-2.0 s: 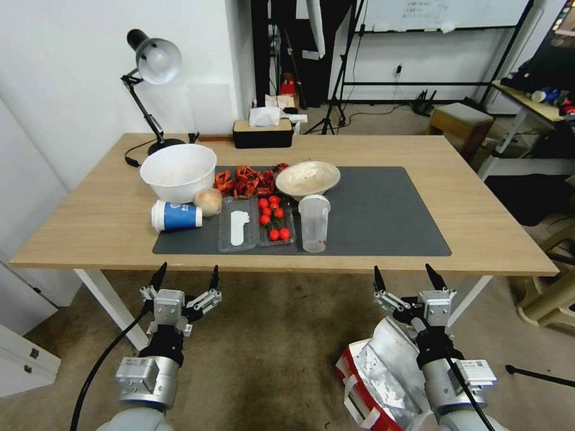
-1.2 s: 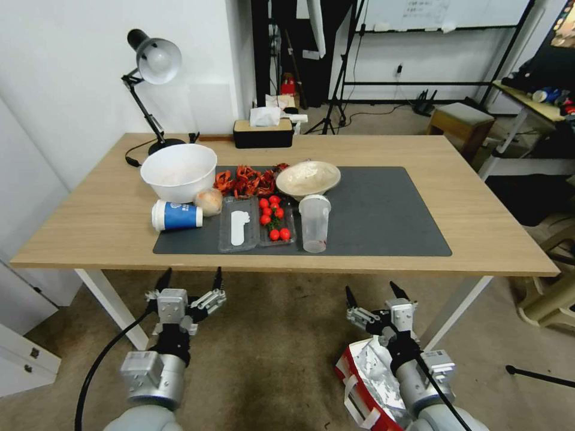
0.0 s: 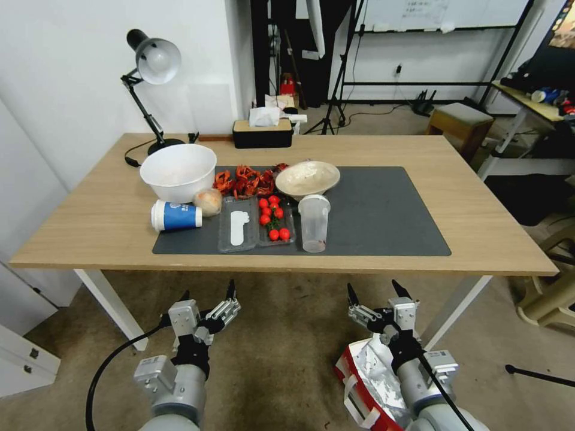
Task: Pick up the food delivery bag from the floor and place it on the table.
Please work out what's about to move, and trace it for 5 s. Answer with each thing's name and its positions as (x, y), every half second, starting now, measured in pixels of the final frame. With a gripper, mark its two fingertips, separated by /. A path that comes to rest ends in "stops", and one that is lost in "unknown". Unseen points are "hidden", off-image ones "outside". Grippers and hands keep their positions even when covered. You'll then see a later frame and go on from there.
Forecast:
red foil-lined delivery bag: (389, 378) (390, 378) (393, 377) (395, 377) (397, 376) (399, 374) (402, 372) (404, 370) (407, 369) (409, 367) (412, 364)

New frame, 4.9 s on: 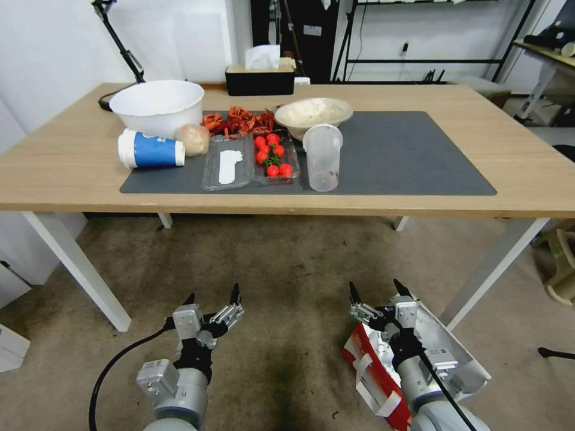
red foil-lined delivery bag: (411, 365) (414, 362) (417, 359) (420, 357) (423, 355) (426, 352) (429, 350) (432, 348) stops

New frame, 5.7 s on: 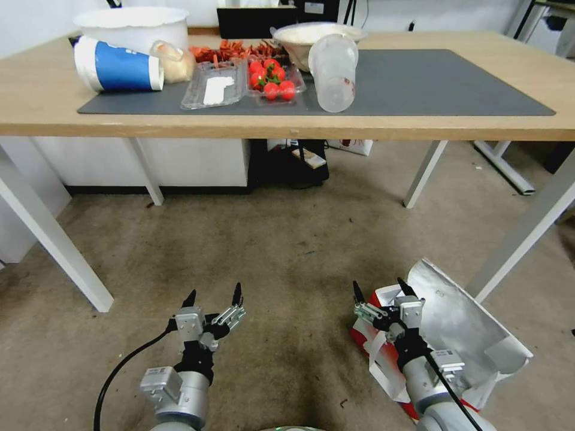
red foil-lined delivery bag: (435, 347) (435, 347) (435, 347) (435, 347) (435, 347) (435, 347) (435, 347) (433, 347) (426, 349) (408, 338) (376, 328)
robot's left gripper: (197, 291)/(240, 284) (197, 290)/(239, 283) (192, 290)/(235, 283) (190, 292)/(233, 284) (190, 294)/(233, 286) (190, 295)/(233, 287) (188, 295)/(231, 286) (187, 295)/(230, 286) (186, 294)/(229, 285) (184, 293)/(227, 283) (181, 291)/(225, 281)
robot's right gripper: (397, 280)/(355, 283) (436, 246)/(390, 259) (486, 241)/(449, 261) (501, 285)/(473, 309) (500, 306)/(475, 332) (501, 313)/(475, 338) (492, 315)/(475, 330) (481, 319)/(478, 322) (468, 307)/(468, 307) (436, 266)/(436, 266) (405, 251)/(405, 251)

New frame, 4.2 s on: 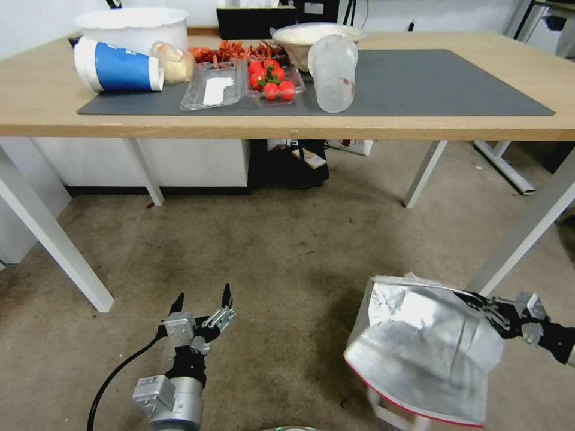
red foil-lined delivery bag: (422, 350) (398, 330) (362, 327) (372, 335) (358, 347) (360, 350) (358, 354) (358, 356) (358, 359) stops
robot's right gripper: (456, 291)/(455, 291) (423, 257)/(423, 257) (398, 245)/(398, 245) (393, 247)/(393, 247) (388, 255)/(388, 255) (384, 260)/(384, 260) (382, 262)/(382, 262) (380, 263)/(380, 263) stops

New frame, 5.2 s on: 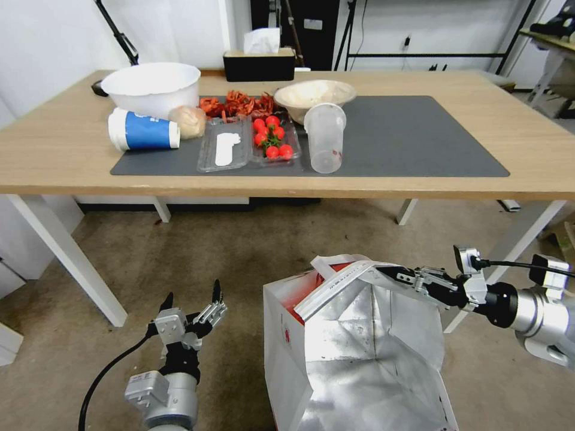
red foil-lined delivery bag: (357, 362) (356, 363) (357, 366) (354, 372) stops
robot's right gripper: (380, 269)/(380, 269) (380, 270)/(380, 270) (379, 272)/(379, 273) (378, 279)/(378, 279) (379, 284)/(379, 284) stops

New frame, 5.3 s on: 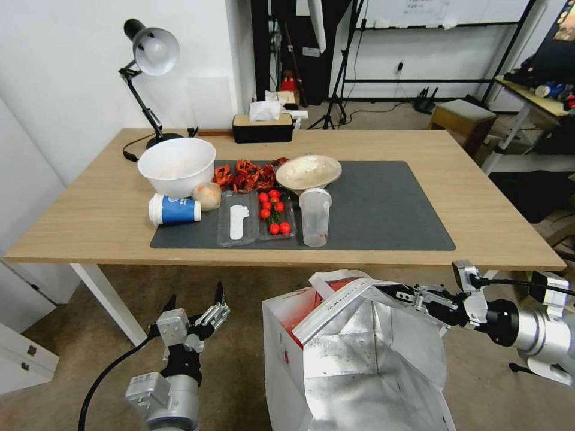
red foil-lined delivery bag: (356, 376) (359, 374) (363, 372) (361, 359) (354, 349) (345, 346) (344, 313) (355, 233) (384, 156) (426, 138) (438, 142)
robot's left gripper: (177, 295)/(221, 283) (176, 295)/(220, 283) (174, 294)/(218, 282) (172, 293)/(216, 280) (169, 291)/(214, 279) (167, 290)/(212, 277) (167, 289)/(212, 276) (169, 290)/(213, 277) (171, 292)/(215, 280) (180, 294)/(224, 284) (185, 296)/(228, 287)
robot's right gripper: (379, 286)/(379, 286) (380, 285)/(380, 286) (381, 283)/(381, 283) (386, 253)/(386, 254) (378, 245)/(378, 245) (359, 246)/(359, 246) (363, 182)/(363, 182) (401, 97)/(401, 97) (467, 26)/(467, 26) (516, 50)/(516, 50) (536, 80)/(536, 79)

